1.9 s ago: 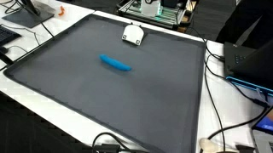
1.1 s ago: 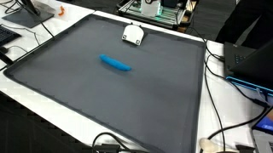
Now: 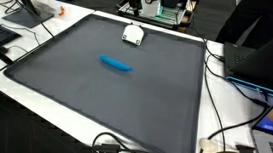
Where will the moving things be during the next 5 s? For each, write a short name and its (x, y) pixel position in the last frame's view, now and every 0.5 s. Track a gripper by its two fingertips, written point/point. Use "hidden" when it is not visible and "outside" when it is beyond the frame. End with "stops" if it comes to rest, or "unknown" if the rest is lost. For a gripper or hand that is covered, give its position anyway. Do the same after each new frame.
white dough cutter: (133, 34) (133, 34) (133, 34) (133, 34) (133, 34) (133, 34) (133, 34) (132, 33) (131, 31) (131, 24) (138, 14)
gripper: (140, 10)/(137, 16) (139, 19)/(134, 27) (138, 25)/(133, 33) (138, 27)/(133, 35) (137, 28)/(133, 35) (136, 31)/(133, 35) (135, 32)/(133, 35) (132, 33)/(132, 34) (132, 32)/(131, 32) (132, 25)/(132, 25) (138, 16)/(138, 16)

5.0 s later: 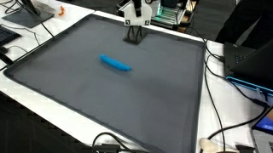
white dough cutter: (138, 14) (139, 21) (140, 22) (136, 30) (128, 42) (125, 54) (123, 61) (123, 63) (123, 65) stops
gripper: (138, 16)/(138, 16) (140, 20)/(141, 21) (139, 22)/(140, 23) (137, 30)/(138, 31) (128, 40)/(130, 41) (126, 52)/(127, 52) (123, 57)/(125, 58) (123, 60)/(124, 61) (123, 62)/(125, 63) stops

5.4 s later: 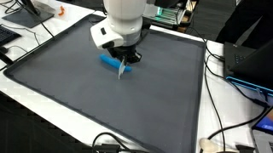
white dough cutter: (122, 67) (123, 64) (124, 62) (124, 58) (122, 53) (117, 50) (116, 51) (117, 53) (118, 56) (118, 57) (118, 58)
gripper: (123, 63)/(125, 64) (123, 63)/(125, 63) (124, 59)/(126, 60) (125, 55)/(127, 55) (123, 50)/(125, 51) (117, 45)/(119, 46) (115, 46)/(117, 47) (117, 49)/(119, 50) (118, 51)/(120, 52) (117, 52)/(119, 53) (118, 53)/(120, 54)

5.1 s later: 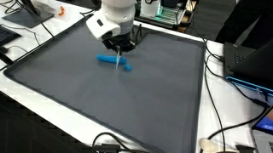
white dough cutter: (118, 58) (118, 59) (118, 59) (118, 58) (118, 57) (117, 54) (114, 50) (111, 49) (110, 51) (109, 54) (109, 56)
gripper: (118, 54)/(120, 54) (118, 55)/(120, 55) (118, 54)/(120, 55) (118, 54)/(120, 54) (118, 53)/(120, 53) (118, 50)/(120, 51) (116, 47)/(118, 47) (110, 44)/(112, 45) (108, 46)/(109, 47) (109, 50)/(110, 50) (109, 52)/(111, 52)

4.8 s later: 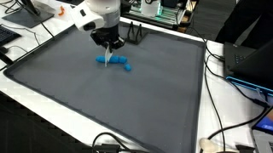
white dough cutter: (108, 55) (109, 57) (110, 58) (109, 58) (109, 57) (110, 56) (110, 55) (110, 54) (108, 51) (104, 49) (101, 47)
gripper: (109, 51)/(110, 51) (109, 52)/(111, 53) (110, 53)/(112, 54) (110, 53)/(112, 54) (110, 53)/(112, 53) (110, 52)/(112, 52) (110, 51)/(112, 51) (110, 50)/(112, 50) (108, 48)/(110, 48) (104, 44)/(106, 45) (101, 43)/(103, 44)

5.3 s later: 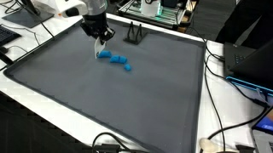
white dough cutter: (99, 47) (101, 49) (101, 51) (102, 53) (102, 54) (102, 54) (103, 53) (105, 51) (106, 48) (106, 44) (105, 42)
gripper: (100, 43)/(102, 44) (101, 45)/(103, 45) (101, 46)/(103, 47) (102, 48)/(104, 49) (103, 49)/(104, 50) (103, 50)/(105, 50) (103, 49)/(105, 50) (106, 47)/(107, 47) (106, 44)/(108, 45) (106, 41)/(108, 42) (105, 36)/(107, 36)

